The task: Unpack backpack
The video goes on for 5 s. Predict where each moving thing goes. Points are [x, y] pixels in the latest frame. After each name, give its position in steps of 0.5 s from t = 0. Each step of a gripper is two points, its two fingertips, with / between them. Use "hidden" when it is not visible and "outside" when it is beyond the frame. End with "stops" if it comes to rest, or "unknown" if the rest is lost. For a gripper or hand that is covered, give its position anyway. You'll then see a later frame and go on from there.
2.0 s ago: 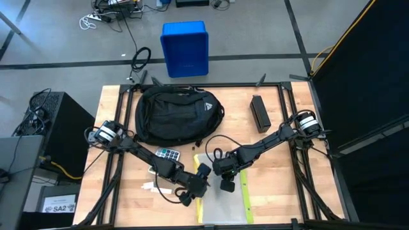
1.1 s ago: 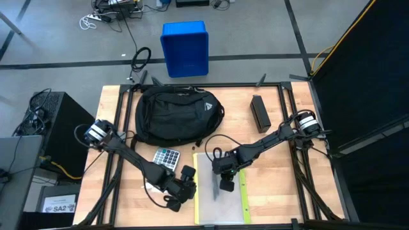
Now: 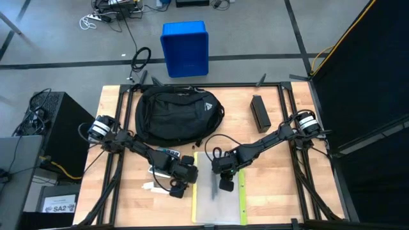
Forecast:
mesh zipper pouch with yellow-green edges: [219, 188] [220, 188] [221, 188] [222, 188] [222, 188] [223, 188] [223, 189] [222, 189] [228, 188] [232, 187] [234, 187]
black pen: [213, 185] [214, 185] [215, 185] hidden hidden hidden hidden hidden hidden [227, 182] [227, 182]
black pen: [215, 182] [216, 182] [217, 182] hidden hidden hidden hidden hidden hidden [228, 180] [229, 180]
robot's left gripper: [191, 178]/[189, 186] [196, 175]/[194, 182] [204, 180]/[201, 186] [210, 180]/[206, 185] [211, 179]/[206, 184] [210, 182]/[206, 186] [210, 184]/[206, 187] [211, 185]/[207, 187] stops
robot's right gripper: [222, 177]/[222, 177] [222, 177]/[222, 177] [222, 177]/[222, 177] [221, 177]/[221, 177] [220, 177]/[220, 177] [221, 176]/[221, 176] [216, 177]/[216, 177] [213, 180]/[213, 180] [218, 177]/[218, 177] [238, 164]/[238, 164] [251, 163]/[251, 163]

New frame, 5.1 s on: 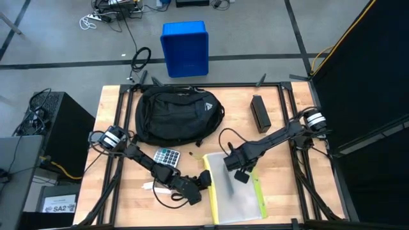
mesh zipper pouch with yellow-green edges: [234, 187] [228, 189] [222, 192] [221, 192] [220, 193] [220, 192] [219, 192] [223, 189] stops
black pen: [229, 180] hidden hidden hidden hidden hidden hidden [219, 181] stops
robot's left gripper: [214, 184]/[209, 187] [215, 185]/[211, 188] [213, 187]/[208, 190] [209, 196]/[205, 198] [213, 191]/[209, 194] [211, 191]/[206, 194] [208, 192]/[208, 192] [201, 193]/[201, 193] [209, 190]/[208, 191] [212, 186]/[208, 190] [206, 186]/[206, 187]
robot's right gripper: [248, 166]/[248, 166] [239, 173]/[239, 173] [230, 176]/[230, 176] [229, 175]/[229, 175] [227, 177]/[227, 177] [225, 178]/[225, 178] [232, 176]/[232, 176] [241, 168]/[241, 168] [240, 169]/[240, 169] stops

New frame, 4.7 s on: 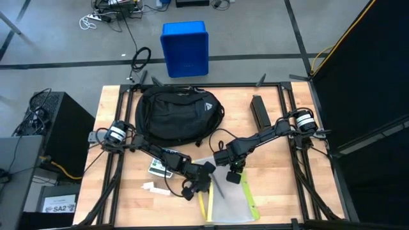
mesh zipper pouch with yellow-green edges: [224, 188] [223, 188] [222, 188] [222, 189] [221, 189] [221, 189] [220, 190] [217, 192] [215, 194] stops
black pen: hidden hidden hidden [168, 165] [165, 168] [172, 157] [178, 147] stops
black pen: [218, 185] [217, 183] [217, 182] [216, 182] [216, 182] [216, 182] [214, 184] [211, 186] [208, 189] [206, 186] [204, 183]
robot's left gripper: [208, 188]/[206, 190] [204, 186]/[204, 186] [190, 185]/[190, 185] [171, 166]/[171, 166] [155, 168]/[155, 168] [157, 166]/[156, 170] [177, 184]/[176, 188] [196, 187]/[193, 191] [198, 187]/[196, 191] [207, 180]/[205, 184] [199, 182]/[197, 186]
robot's right gripper: [238, 170]/[238, 170] [238, 170]/[238, 170] [240, 169]/[240, 169] [238, 170]/[238, 170] [238, 171]/[238, 171] [238, 172]/[238, 172] [238, 173]/[238, 173] [230, 178]/[230, 178] stops

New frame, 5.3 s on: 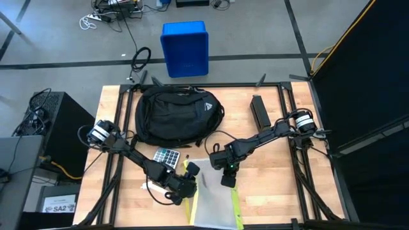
mesh zipper pouch with yellow-green edges: [213, 194] [219, 191] [224, 188] [226, 187] [224, 184] [221, 180] [219, 178] [219, 180] [220, 181] stops
black pen: [203, 181] [209, 178] [216, 174] [217, 172] [213, 171] hidden hidden hidden hidden hidden hidden
robot's left gripper: [198, 184]/[196, 188] [205, 188]/[199, 196] [207, 187]/[200, 195] [206, 186]/[200, 195] [208, 180]/[204, 190] [214, 179]/[209, 188] [210, 181]/[205, 189] [202, 190]/[201, 192] [200, 195]/[200, 195] [200, 193]/[200, 193] [184, 179]/[184, 179]
robot's right gripper: [229, 176]/[229, 176] [224, 177]/[224, 177] [227, 166]/[227, 166] [239, 168]/[239, 168] [241, 174]/[241, 174] [231, 170]/[231, 170] [229, 171]/[229, 171] [230, 170]/[230, 170] [231, 168]/[231, 168] [236, 165]/[236, 165] [237, 165]/[237, 165]

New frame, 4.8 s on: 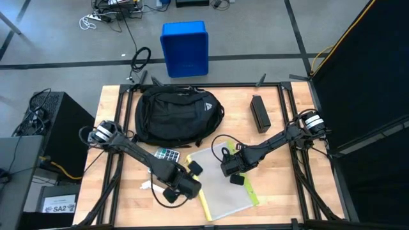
black pen: hidden [174, 166] [169, 151] [174, 148] stops
clear packet with white and pink items: [155, 188] [155, 188] [155, 188] [155, 188] [155, 188] [155, 188] hidden hidden hidden [166, 190] [166, 190]
robot's left gripper: [189, 184]/[189, 184] [174, 165]/[174, 165] [168, 154]/[168, 156] [174, 154]/[173, 161] [167, 176]/[165, 183] [163, 190]/[159, 198] [164, 183]/[160, 196] [164, 189]/[162, 193] [170, 192]/[170, 193] stops
robot's right gripper: [237, 165]/[237, 165] [237, 165]/[237, 165] [236, 166]/[236, 166] [236, 165]/[236, 165] [233, 163]/[233, 163] [229, 164]/[229, 164] [229, 164]/[229, 164] [226, 165]/[226, 165] [212, 165]/[212, 165] [206, 178]/[206, 178] [201, 181]/[201, 181]

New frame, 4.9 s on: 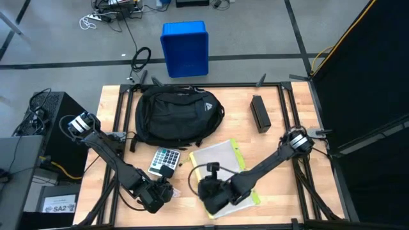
robot's right gripper: [201, 181]/[201, 181] [199, 192]/[199, 188] [199, 186]/[199, 175] [196, 184]/[197, 175] [196, 184]/[196, 176] [206, 178]/[207, 171] [212, 182]/[213, 175] [206, 199]/[205, 193] [218, 194]/[218, 188] [235, 185]/[235, 181] [234, 172]/[234, 172]

